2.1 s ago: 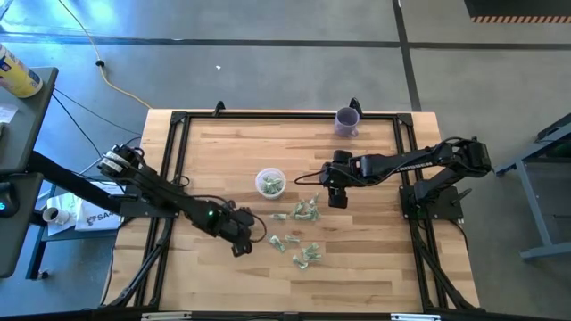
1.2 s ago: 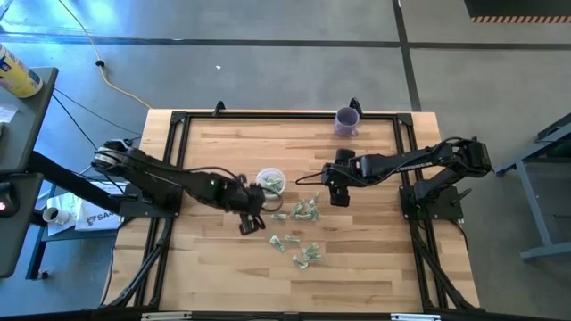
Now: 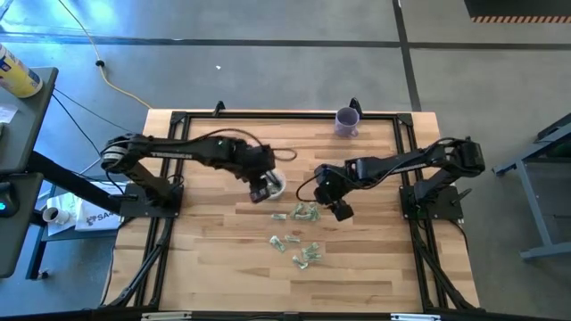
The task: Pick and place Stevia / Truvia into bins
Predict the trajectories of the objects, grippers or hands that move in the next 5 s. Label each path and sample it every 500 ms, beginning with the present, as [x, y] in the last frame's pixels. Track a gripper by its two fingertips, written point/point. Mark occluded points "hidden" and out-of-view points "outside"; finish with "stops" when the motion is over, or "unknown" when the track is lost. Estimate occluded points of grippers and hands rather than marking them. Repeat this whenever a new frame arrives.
green sweetener packet: [314, 200] hidden hidden hidden hidden [271, 185] [271, 185] [271, 182] hidden hidden hidden
robot's left gripper: [263, 174]/[267, 184] [241, 186]/[245, 193] [235, 187]/[240, 194] [230, 205]/[235, 210] [237, 210]/[241, 214] [237, 207]/[241, 212] [257, 213]/[257, 221] [280, 212]/[279, 220] [277, 211]/[277, 217] [280, 211]/[280, 211] [282, 183]/[282, 183]
robot's right gripper: [323, 208]/[317, 195] [319, 207]/[313, 196] [318, 195]/[318, 194] [279, 180]/[279, 179] [270, 189]/[270, 187] [270, 184]/[269, 177] [313, 183]/[311, 173] [338, 187]/[340, 178] [339, 192]/[341, 182] [337, 185]/[340, 176] [337, 181]/[340, 172]

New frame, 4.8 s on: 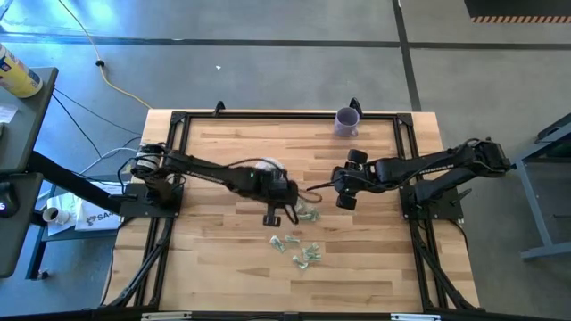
green sweetener packet: [311, 216] [311, 216] [311, 216] [311, 216] [310, 214] hidden hidden hidden [268, 177] stops
robot's left gripper: [286, 200]/[286, 200] [269, 166]/[269, 166] [264, 174]/[265, 180] [245, 165]/[250, 175] [240, 178]/[243, 185] [237, 178]/[240, 185] [227, 181]/[231, 187] [223, 194]/[227, 200] stops
robot's right gripper: [337, 183]/[340, 173] [336, 180]/[339, 170] [328, 200]/[328, 190] [316, 215]/[315, 206] [314, 216]/[314, 208] [312, 205]/[312, 205] [280, 167]/[280, 167] [263, 174]/[263, 170] [286, 181]/[285, 170] [311, 204]/[311, 194] [314, 203]/[315, 197]

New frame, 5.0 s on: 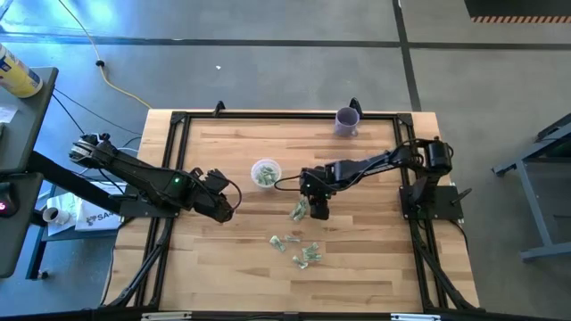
robot's right gripper: [314, 203]/[315, 197] [304, 181]/[304, 181] [268, 171]/[268, 171] [277, 177]/[277, 167] [305, 206]/[301, 195] [296, 210]/[292, 203] [296, 211]/[292, 203] [293, 210]/[290, 205] [292, 203]/[292, 203] [275, 170]/[275, 170] [268, 178]/[268, 178]

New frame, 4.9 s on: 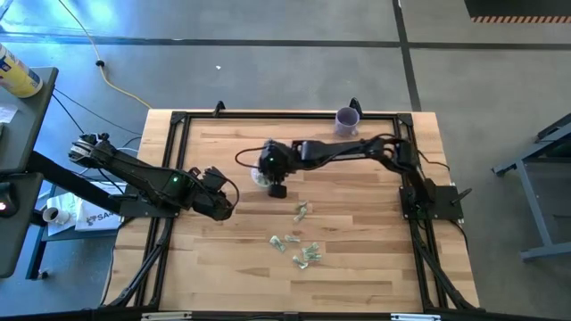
green sweetener packet: [302, 205] [302, 205] [302, 205] hidden hidden hidden hidden hidden hidden [269, 174] [269, 174]
robot's right gripper: [265, 175]/[265, 175] [263, 174]/[263, 170] [283, 186]/[281, 178] [314, 203]/[312, 196] [309, 205]/[306, 195] [306, 207]/[301, 197] [301, 201]/[301, 201] [269, 176]/[269, 175] [272, 177]/[271, 167] [309, 199]/[304, 186] [303, 221]/[297, 207]

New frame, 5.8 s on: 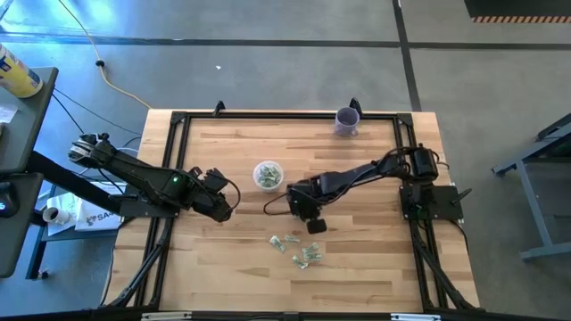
robot's right gripper: [305, 213]/[304, 212] [267, 170]/[267, 169] [270, 180]/[270, 177] [276, 183]/[276, 173] [305, 222]/[302, 212] [292, 242]/[291, 229] [292, 236]/[293, 229] [281, 194]/[281, 194] [261, 172]/[261, 172] [263, 177]/[264, 173] [281, 184]/[280, 172]

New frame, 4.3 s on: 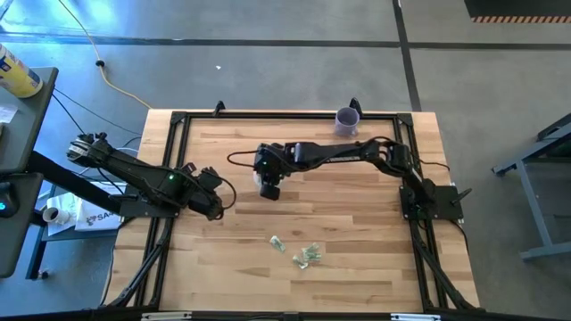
robot's left gripper: [212, 186]/[216, 192] [212, 186]/[217, 192] [213, 184]/[218, 190] [214, 183]/[217, 189] [215, 182]/[218, 189] [229, 193]/[230, 200] [265, 216]/[264, 224] [285, 234]/[283, 241] [283, 237]/[277, 249] [279, 240]/[278, 243] [280, 211]/[280, 212]
robot's right gripper: [263, 177]/[263, 175] [265, 175]/[265, 165] [300, 204]/[296, 194] [296, 238]/[293, 228] [277, 240]/[278, 228] [286, 239]/[290, 228] [330, 226]/[332, 213] [348, 219]/[350, 207] [346, 218]/[348, 205] [348, 216]/[349, 204] [354, 206]/[356, 196]

